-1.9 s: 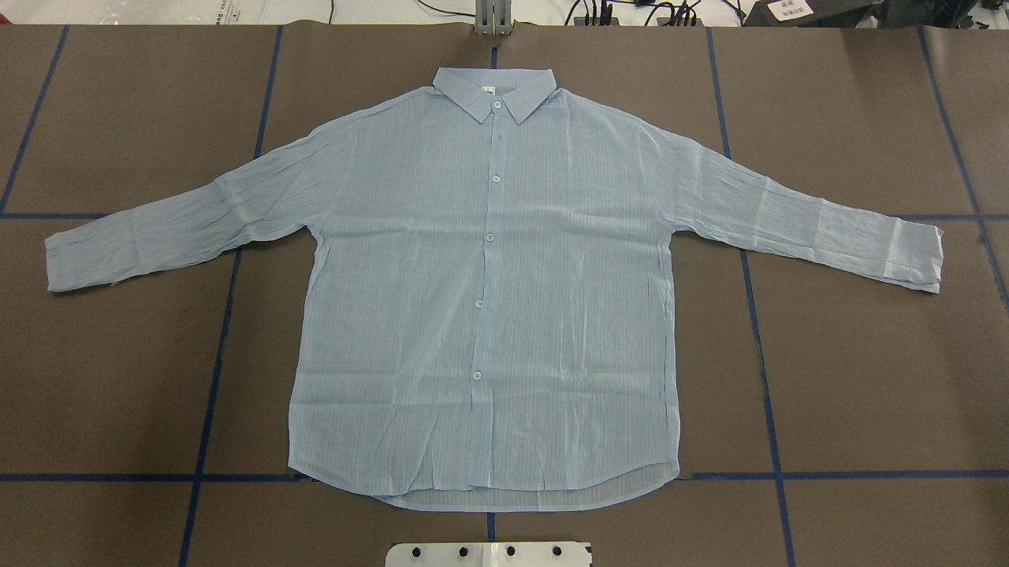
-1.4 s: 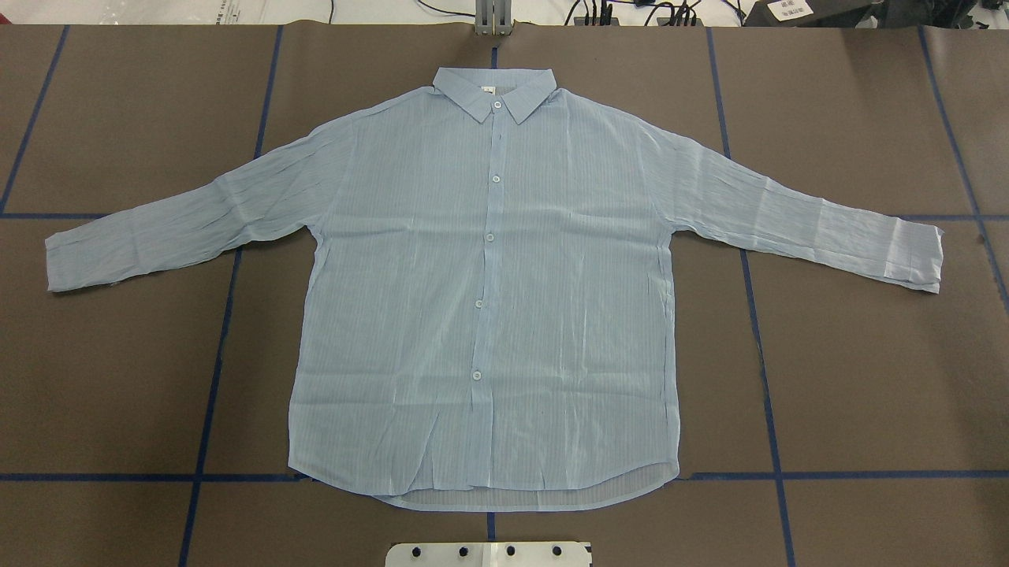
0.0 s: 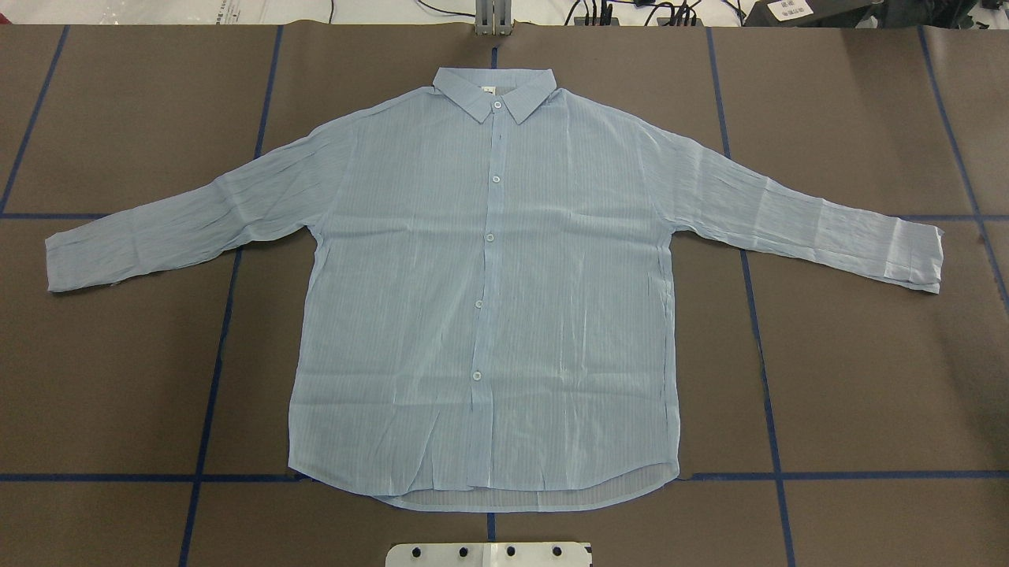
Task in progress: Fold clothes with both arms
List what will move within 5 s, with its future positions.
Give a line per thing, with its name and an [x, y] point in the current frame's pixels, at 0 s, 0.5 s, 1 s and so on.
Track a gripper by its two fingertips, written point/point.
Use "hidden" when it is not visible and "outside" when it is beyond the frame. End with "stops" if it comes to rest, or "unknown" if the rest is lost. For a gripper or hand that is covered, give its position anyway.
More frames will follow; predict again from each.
light blue button-up shirt: [489, 283] [489, 283] [489, 283] [489, 283] [489, 283] [489, 283] [479, 283] [470, 282] [462, 283] [455, 286] [452, 288]
robot's right gripper: outside [944, 228]/[992, 234] [922, 242]/[969, 246] [912, 245]/[950, 247] [911, 248]/[938, 249] [917, 237]/[917, 237] [877, 156]/[877, 156] [700, 114]/[701, 114] [538, 107]/[538, 107] [435, 136]/[435, 136] [385, 154]/[393, 157]

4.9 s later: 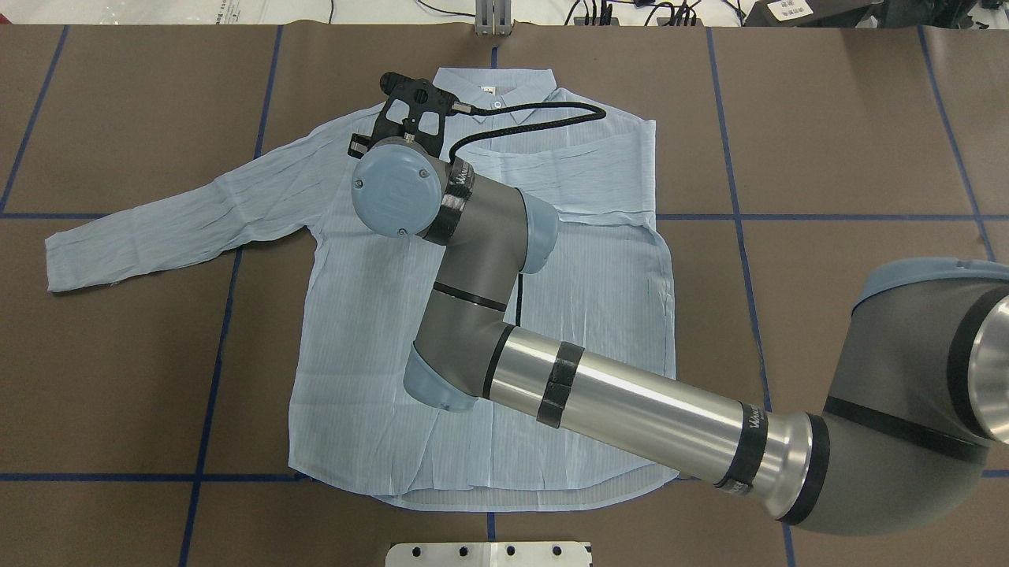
robot's left gripper: outside outside outside outside outside/[34, 252] [24, 268]/[58, 275] [35, 278]/[69, 285] [41, 280]/[74, 287] [43, 281]/[75, 289] [48, 286]/[80, 294] [58, 290]/[77, 295]
robot's right gripper: [396, 152]/[397, 153] [356, 142]/[397, 155] [472, 83]/[533, 100] [707, 54]/[773, 58] [890, 81]/[956, 79] [925, 101]/[992, 100] [931, 106]/[998, 105] [932, 110]/[999, 109] stops

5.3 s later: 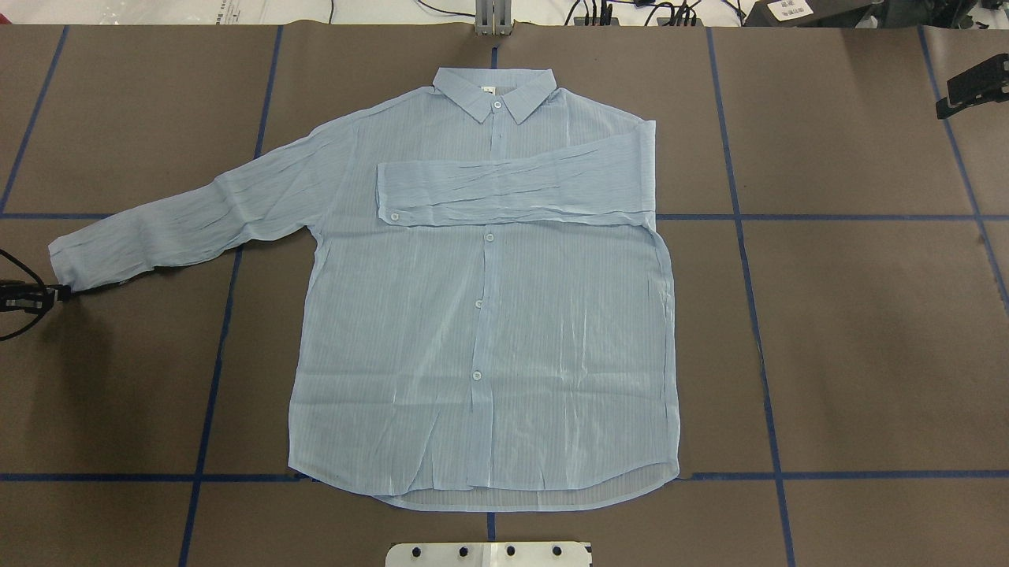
light blue button-up shirt: [452, 288] [457, 288] [466, 288] [477, 291] [481, 293] stops
robot's left gripper: [66, 293]/[70, 294] [80, 255]/[81, 255] [176, 167]/[176, 168] [347, 126]/[347, 126] [492, 174]/[493, 174] [535, 230]/[536, 230] [559, 239]/[560, 240] [538, 243]/[577, 252] [445, 213]/[498, 236] [336, 166]/[383, 198] [266, 146]/[309, 184]
robot's right gripper: [934, 114]/[1001, 113] [934, 114]/[1001, 114] [934, 115]/[1002, 115] [935, 115]/[1002, 116] [935, 115]/[1002, 117] [934, 115]/[1002, 117] [934, 116]/[1002, 118] [909, 113]/[975, 120] [782, 152]/[844, 166] [622, 179]/[685, 186] [522, 163]/[580, 159]

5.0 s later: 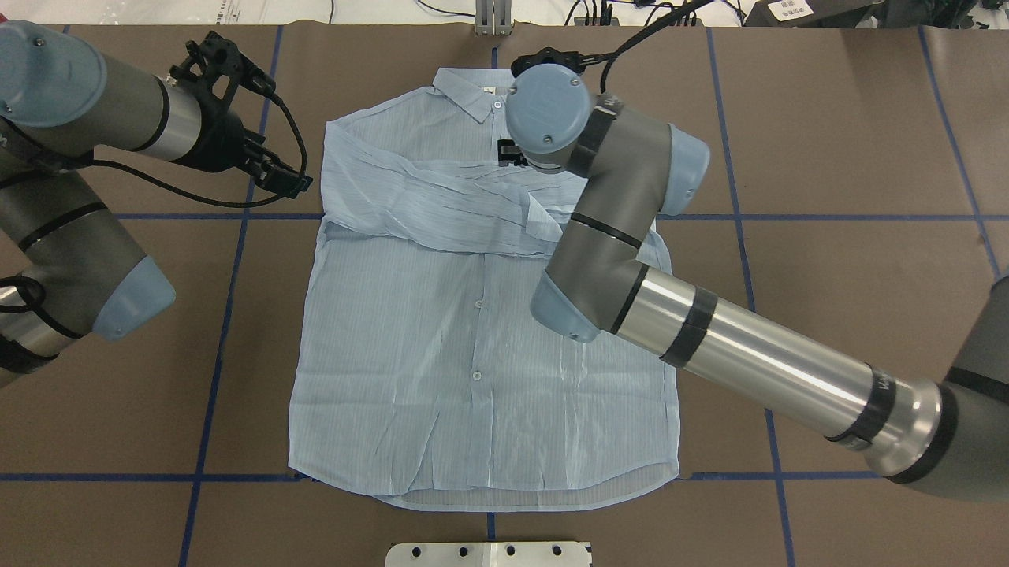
robot's left gripper: [266, 146]/[309, 184] [258, 146]/[301, 183] [256, 147]/[300, 184] [257, 148]/[300, 185] [258, 152]/[306, 183] [260, 222]/[313, 241] [268, 349]/[326, 358] [266, 428]/[323, 433] [279, 448]/[306, 450] [282, 453]/[308, 456] [291, 455]/[306, 457]
robot's right gripper: [523, 163]/[581, 160] [489, 183]/[543, 171] [519, 206]/[568, 184] [590, 180]/[636, 148] [658, 141]/[715, 114] [695, 220]/[761, 222] [689, 334]/[755, 347] [672, 399]/[740, 411] [670, 405]/[738, 417] stops

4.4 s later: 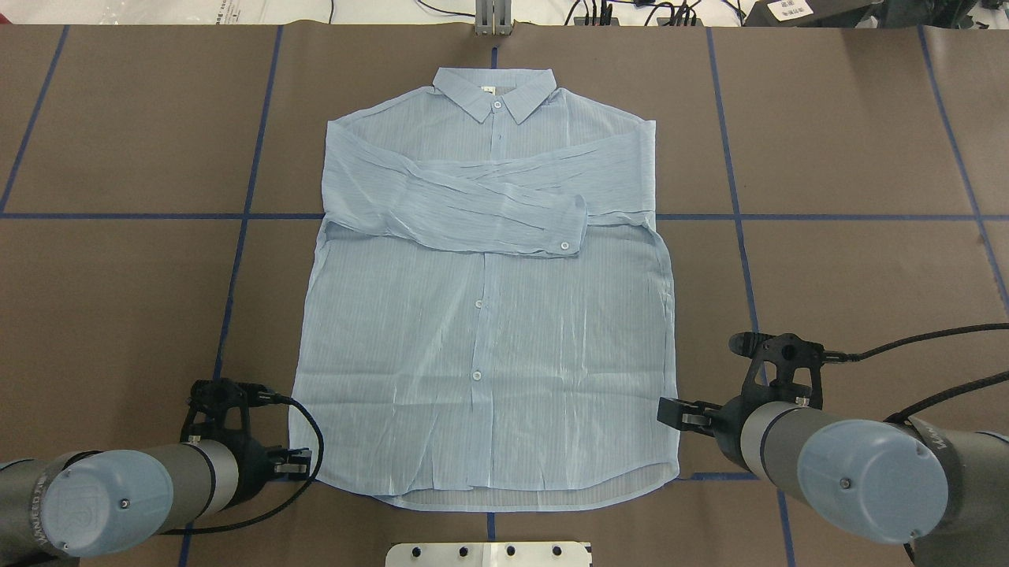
light blue button-up shirt: [487, 296] [487, 296] [487, 296] [487, 296] [487, 296] [487, 296] [487, 296] [487, 296] [487, 296] [490, 311] [497, 348]
robot's left gripper: [282, 453]/[308, 455] [290, 455]/[305, 457] [300, 456]/[302, 456] [307, 454]/[307, 454] [312, 443]/[312, 443] [313, 437]/[313, 437] [313, 437]/[314, 437] [313, 437]/[314, 437] [313, 437]/[314, 437] [319, 439]/[320, 439] [317, 502]/[317, 502]
robot's right gripper: [669, 408]/[737, 419] [669, 410]/[737, 421] [668, 416]/[735, 427] [661, 431]/[725, 445] [666, 455]/[719, 467] [671, 469]/[701, 476] [661, 474]/[691, 480] [657, 476]/[681, 481] [665, 475]/[665, 475] [671, 471]/[671, 471] [731, 521]/[731, 521]

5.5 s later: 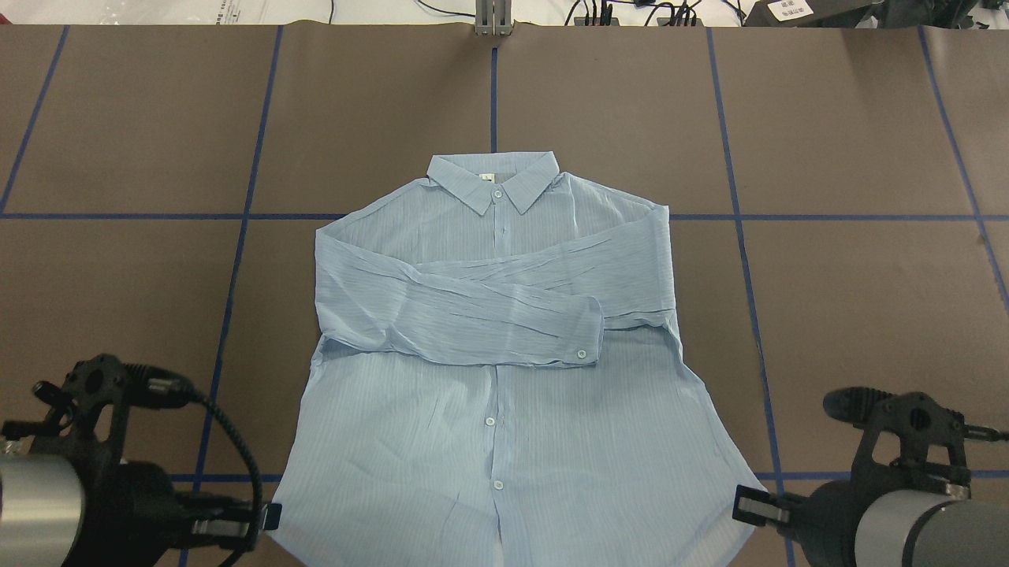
light blue button-up shirt: [504, 389] [503, 347] [502, 305] [501, 273] [501, 274] [501, 274] [501, 274] [501, 274] [500, 273] [494, 271] [490, 269]
robot's left gripper: [277, 514]/[277, 514] [307, 317]/[308, 317] [325, 186]/[325, 186] [338, 178]/[338, 178] [327, 185]/[327, 185] [329, 192]/[350, 195] [284, 252]/[335, 264] [290, 320]/[340, 329] [319, 344]/[353, 351] [336, 350]/[345, 352] [287, 287]/[288, 288]
robot's right gripper: [757, 508]/[757, 508] [732, 337]/[732, 337] [679, 197]/[679, 197] [657, 174]/[657, 174] [660, 186]/[661, 187] [635, 180]/[670, 192] [634, 181]/[691, 197] stops

